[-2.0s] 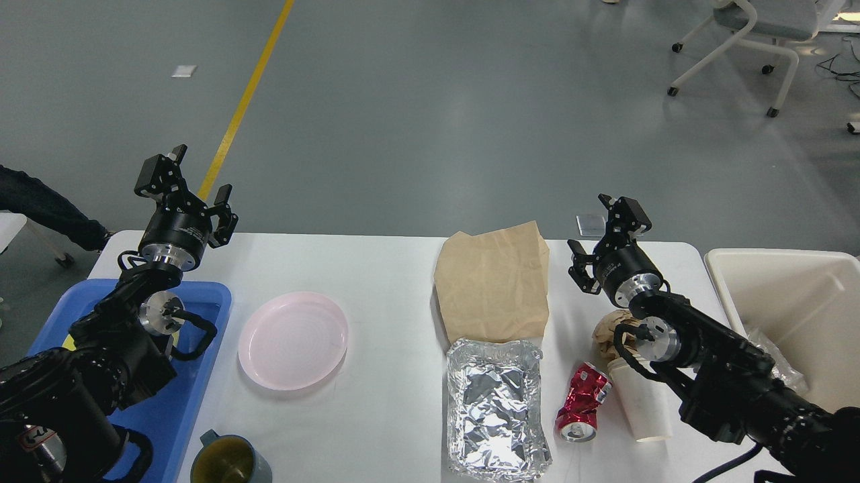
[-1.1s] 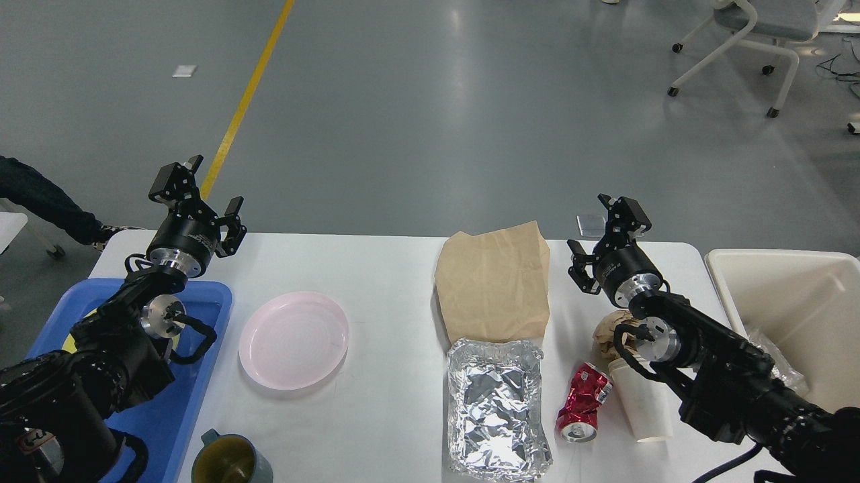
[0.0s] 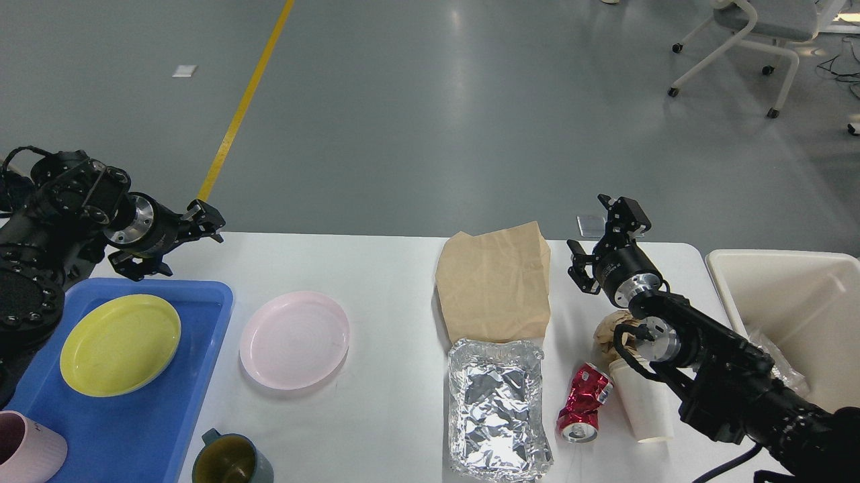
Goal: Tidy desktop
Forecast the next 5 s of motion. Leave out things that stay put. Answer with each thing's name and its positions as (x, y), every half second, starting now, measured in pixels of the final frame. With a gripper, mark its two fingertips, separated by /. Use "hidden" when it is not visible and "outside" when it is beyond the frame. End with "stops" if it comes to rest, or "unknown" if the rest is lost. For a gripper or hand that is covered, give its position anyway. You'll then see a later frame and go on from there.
dark teal mug: (231, 462) (231, 462) (231, 462) (231, 462) (231, 462) (232, 451) (233, 432) (230, 415) (114, 423) (101, 426) (104, 438)
robot's left gripper: (210, 241)/(160, 268) (207, 284)/(144, 283) (200, 368)/(136, 361) (204, 416)/(138, 407) (213, 454)/(148, 447) (211, 477)/(181, 475) outside (195, 410)/(195, 410) (78, 439)/(78, 439) (67, 445)/(67, 445) (77, 455)/(72, 457)

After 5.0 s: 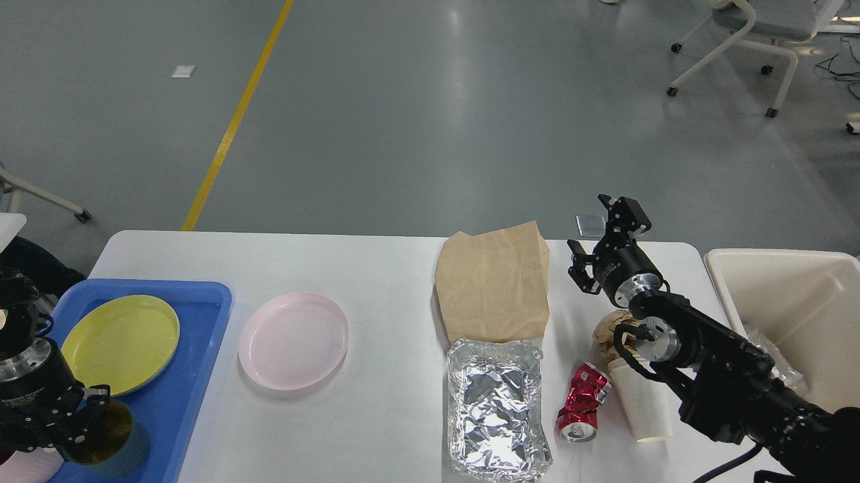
pink plate: (293, 341) (293, 341) (293, 341) (293, 341) (293, 341) (293, 341) (293, 341) (293, 341) (295, 342) (296, 362) (285, 335)
robot's left gripper: (76, 455)/(72, 457) (105, 449)/(49, 466) (84, 386)/(8, 404) (138, 243)/(60, 250) (233, 284)/(168, 283) (281, 337)/(228, 343) (279, 362)/(227, 372) (271, 360)/(230, 371) (259, 370)/(238, 376) (238, 389)/(238, 389) (227, 345)/(227, 345)

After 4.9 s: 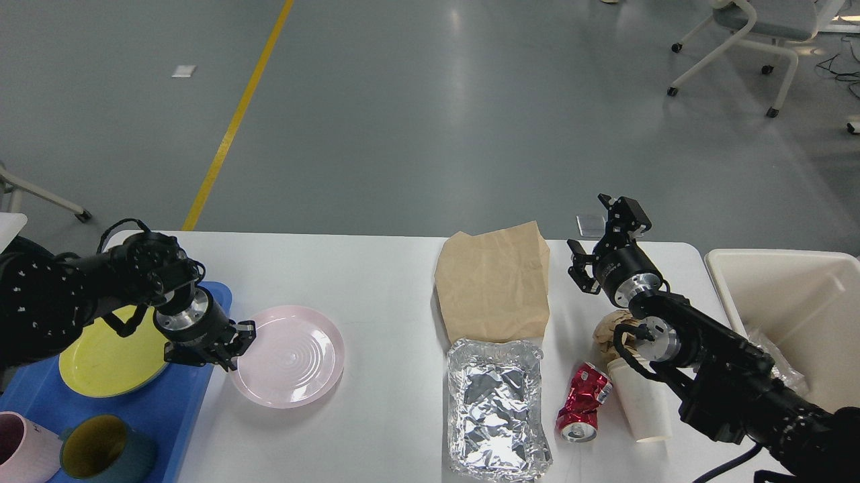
pink plate: (286, 356) (278, 220) (195, 193) (110, 284) (107, 313) (112, 326) (107, 331) (111, 341) (117, 344) stops
robot's left gripper: (228, 357)/(228, 357) (212, 225)/(212, 225) (112, 220)/(112, 220) (38, 326)/(38, 326) (34, 350)/(34, 350) (48, 358)/(48, 358) (45, 352)/(37, 357) (54, 322)/outside (134, 274)/(101, 316) (176, 196)/(195, 243) (138, 130)/(189, 165)

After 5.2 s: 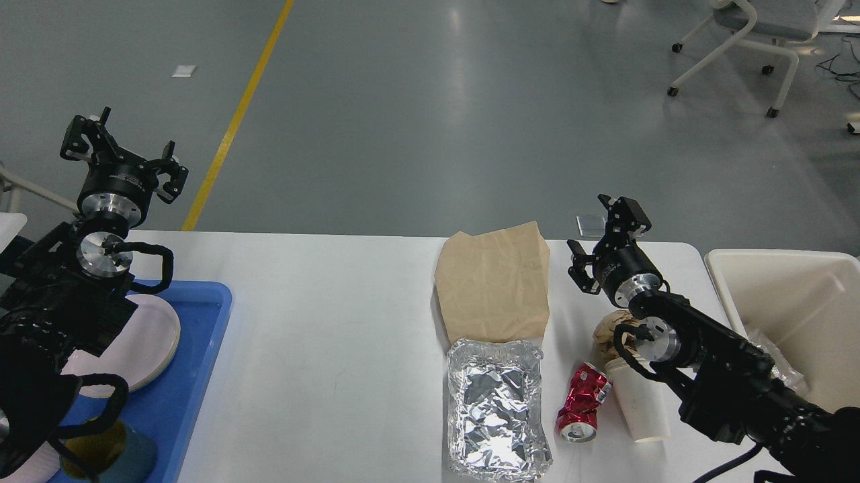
robot's left gripper: (113, 113)/(170, 143) (130, 99)/(186, 131) (161, 106)/(213, 139) (186, 153)/(237, 180) (207, 167)/(253, 197) stops
robot's right gripper: (599, 193)/(571, 235) (599, 193)/(571, 235) (599, 193)/(571, 235) (599, 193)/(571, 235) (599, 193)/(571, 235) (599, 193)/(571, 235) (599, 193)/(571, 235) (601, 189)/(573, 231) (638, 181)/(608, 223) (641, 183)/(610, 224) (652, 154)/(620, 197)

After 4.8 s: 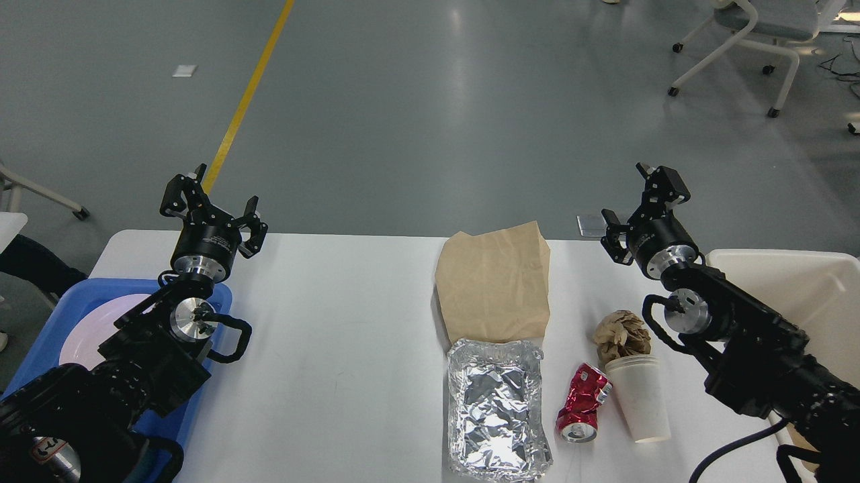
flat brown paper bag: (492, 284) (492, 284) (492, 284) (492, 284) (492, 284) (492, 284) (492, 284) (492, 284) (509, 247) (545, 174) (581, 102)
robot's right gripper: (638, 161)/(607, 203) (614, 125)/(604, 173) (571, 211)/(619, 217) (602, 232)/(664, 218) (548, 257)/(600, 253) (528, 282)/(576, 285) (525, 278)/(571, 282) (522, 280)/(553, 283) (531, 279)/(531, 279) (527, 233)/(527, 233) (617, 85)/(617, 85)

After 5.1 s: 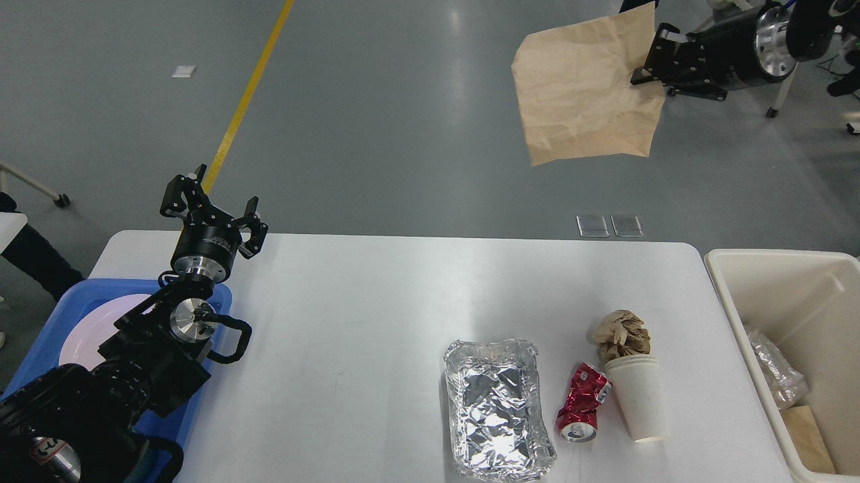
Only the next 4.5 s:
flat brown paper bag: (589, 87) (690, 209) (796, 378) (814, 425) (806, 431) stops
aluminium foil tray: (497, 409) (497, 409) (497, 409) (497, 409) (497, 409) (497, 409) (497, 409) (497, 409) (494, 412) (488, 380)
robot's right gripper: (636, 76)/(636, 76) (837, 203)/(837, 203) outside (742, 230)/(802, 238) (642, 229)/(707, 224) (555, 325)/(609, 319) (516, 387)/(560, 383) (526, 399)/(526, 399) (519, 402)/(519, 402) (526, 339)/(526, 339)

